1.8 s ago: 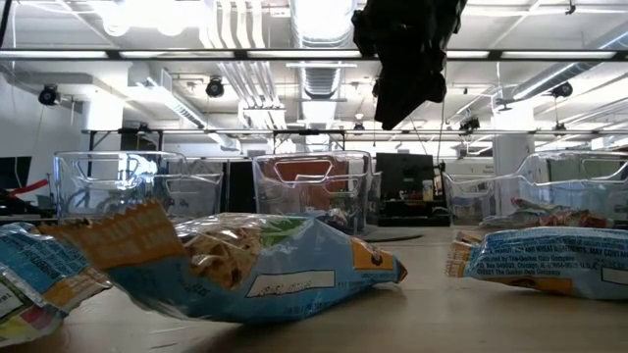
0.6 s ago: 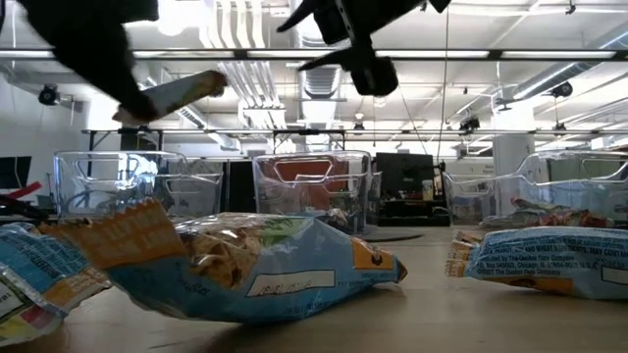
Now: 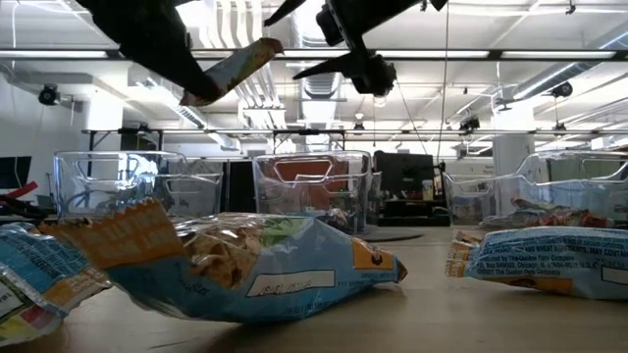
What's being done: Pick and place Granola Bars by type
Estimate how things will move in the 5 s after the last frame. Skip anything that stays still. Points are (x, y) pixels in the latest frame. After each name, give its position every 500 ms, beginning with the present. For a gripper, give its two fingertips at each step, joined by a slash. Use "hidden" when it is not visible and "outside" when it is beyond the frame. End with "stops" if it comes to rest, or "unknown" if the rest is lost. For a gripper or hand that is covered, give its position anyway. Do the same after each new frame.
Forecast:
granola bar with red ends: (232, 72) (261, 79) (264, 76) (272, 68) (296, 78) (398, 99) (480, 138) (508, 153) (532, 175) (543, 197) (551, 214)
robot's left gripper: (216, 95)/(216, 95) (243, 102)/(243, 101) (246, 99)/(246, 98) (252, 88)/(254, 87) (228, 101)/(232, 101) (168, 127)/(173, 131) (156, 157)/(162, 158) (153, 162)/(159, 161) (159, 160)/(166, 159) (166, 159)/(173, 157) (173, 147)/(168, 143)
robot's right gripper: (267, 30)/(292, 76) (256, 37)/(281, 82) (264, 50)/(282, 81) (268, 58)/(278, 76) (282, 77)/(289, 87) (400, 90)/(406, 90) (481, 124)/(488, 122) (509, 150)/(516, 148) (515, 154)/(524, 150) (497, 147)/(518, 138) (459, 129)/(470, 132)

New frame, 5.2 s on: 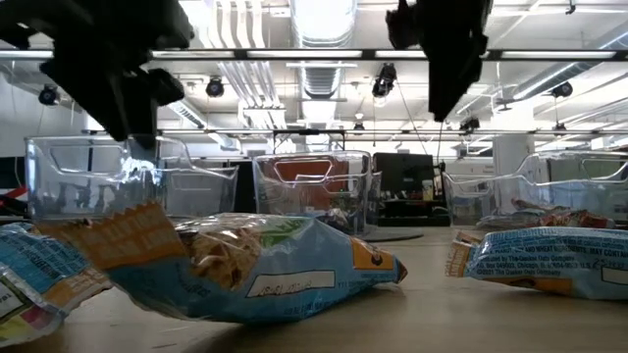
clear plastic bin: (132, 188) (130, 188) (130, 188) (151, 190) (168, 192) stops
blue granola bar with orange ends: (31, 280) (31, 280) (31, 280) (31, 280) (31, 280) (31, 280) (31, 280) (33, 266) (80, 184) (151, 79) (166, 130)
robot's left gripper: (150, 144)/(128, 136) (169, 94)/(155, 92) (54, 133)/(8, 106) (163, 161)/(155, 165) (85, 109)/(36, 87) (84, 113)/outside (50, 193)/outside (30, 275)/outside (41, 215)/(23, 215) (159, 50)/(162, 45) (169, 135)/(173, 132)
robot's right gripper: (434, 114)/(438, 121) (419, 107)/(427, 115) (417, 115)/(426, 120) (414, 114)/(425, 120) (416, 112)/(427, 118) (416, 112)/(427, 119) (418, 114)/(428, 120) (422, 119)/(431, 124) (429, 127)/(438, 131) (411, 116)/(421, 119) (398, 110)/(411, 115)

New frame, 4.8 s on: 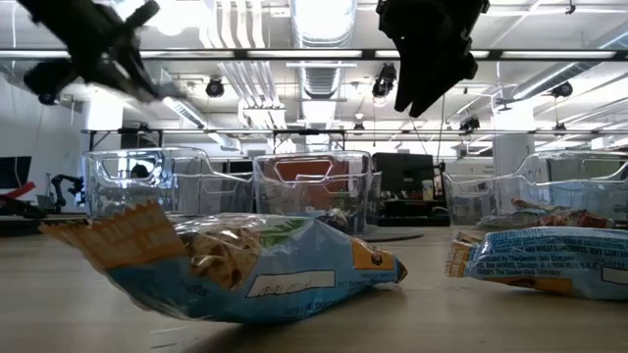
blue granola bar with orange ends: (153, 89) (186, 192) hidden hidden hidden hidden hidden hidden hidden hidden hidden
blue granola bar with orange ends: (555, 263) (555, 263) (555, 263) (555, 263) (555, 263) (555, 263) (552, 260) (548, 255) (378, 101) (320, 57) (296, 37)
robot's left gripper: (153, 98)/(158, 95) (177, 160)/(186, 154) (210, 81)/(220, 62) (219, 30)/(225, 5) (217, 17)/outside (213, 31)/(219, 2) (203, 60)/(209, 33) (201, 60)/(207, 32) (187, 61)/(190, 33) (218, 30)/outside (248, 31)/(253, 1)
robot's right gripper: (399, 111)/(411, 116) (397, 110)/(412, 116) (408, 108)/(420, 119) (463, 120)/(462, 138) (567, 170)/(530, 195) (541, 205)/(521, 231) (523, 280)/(513, 280) (498, 289)/(500, 288) (350, 110)/(356, 113) (307, 26)/(310, 30) (296, 27)/(298, 30)

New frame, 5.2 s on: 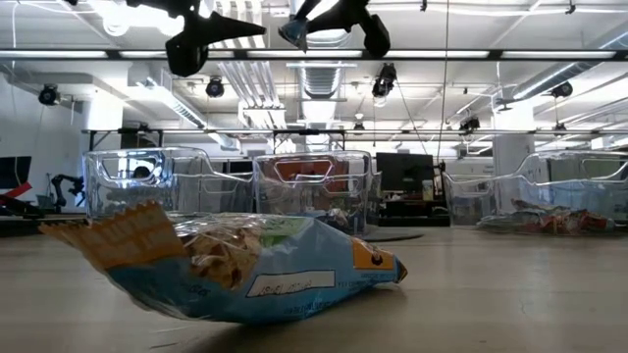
blue granola bar with orange ends: (293, 33) (297, 38) (295, 43) (296, 42) (296, 40) (298, 45) (303, 48) (302, 42) (298, 33) (294, 31) (290, 29)
robot's left gripper: (263, 28)/outside (291, 33)/(298, 2) (268, 71)/(280, 50) (276, 55)/(287, 32) (283, 45)/(291, 24) (260, 79)/(269, 69) (283, 43)/(290, 27) (283, 58)/(291, 38) (287, 47)/(293, 23) (301, 46)/(307, 21) (303, 40)/(305, 30)
robot's right gripper: (293, 27)/(296, 30) (281, 27)/(283, 31) (281, 28)/(284, 32) (282, 31)/(285, 35) (281, 31)/(284, 34) (280, 29)/(282, 33) (285, 38)/(287, 41) (282, 25)/(285, 28) (279, 12)/(281, 15) (274, 4)/(277, 7) (274, 4)/(278, 10)

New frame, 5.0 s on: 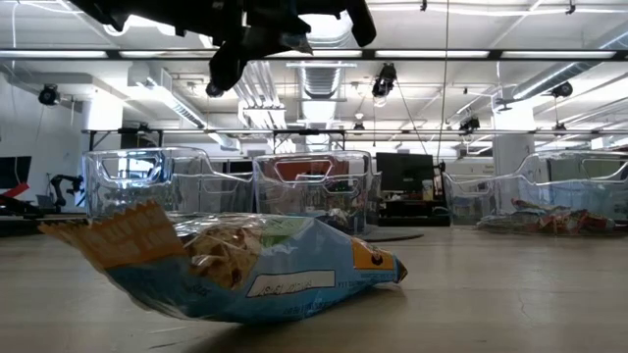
blue granola bar with orange ends: (290, 29) (239, 47) (188, 121) hidden hidden hidden hidden hidden hidden (188, 221) (188, 221)
blue granola bar with orange ends: (234, 265) (234, 265) (234, 265) (234, 265) (234, 265) (234, 265) (232, 265) (226, 265) (218, 243) (186, 127) (218, 67)
robot's left gripper: (303, 40)/(305, 30) (251, 72)/(253, 68) (184, 144)/(191, 141) (195, 113)/(206, 99) (170, 36)/outside (159, 58)/(156, 18) (153, 61)/(149, 22) (153, 63)/(147, 25) (146, 61)/(139, 21) (151, 57)/(145, 18) (185, 34)/(196, 3)
robot's right gripper: (274, 4)/(278, 10) outside/(296, 21) (288, 12)/(306, 34) (289, 17)/(304, 42) (359, 33)/(349, 64) (367, 143)/(331, 161) (382, 190)/(300, 196) (360, 253)/(292, 233) (352, 308)/(316, 288) (234, 163)/(238, 166) (244, 86)/(251, 88)

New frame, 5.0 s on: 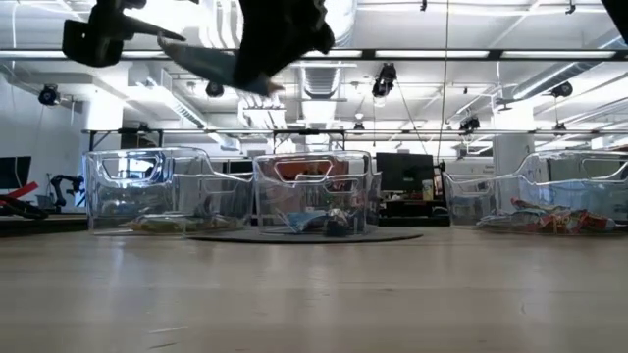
blue granola bar with orange ends: (218, 67) (224, 63) (221, 63) (222, 61) (219, 69) (205, 86) (188, 111) (182, 167) (182, 211) stops
robot's left gripper: (185, 34)/(196, 3) (186, 50)/(199, 20) (195, 63)/(210, 34) (202, 58)/(210, 40) (202, 62)/(208, 51) (191, 85)/(197, 75) (168, 88)/(174, 85) (179, 128)/(185, 131) (184, 92)/(194, 92) (177, 15)/outside outside
robot's right gripper: (244, 86)/(251, 88) (244, 77)/(251, 79) (242, 77)/(248, 79) (241, 77)/(248, 79) (242, 76)/(249, 78) (250, 74)/(270, 80) (275, 52)/(301, 53) (275, 57)/(302, 57) (277, 57)/(304, 59) (262, 1)/(288, 12) outside/(254, 15)

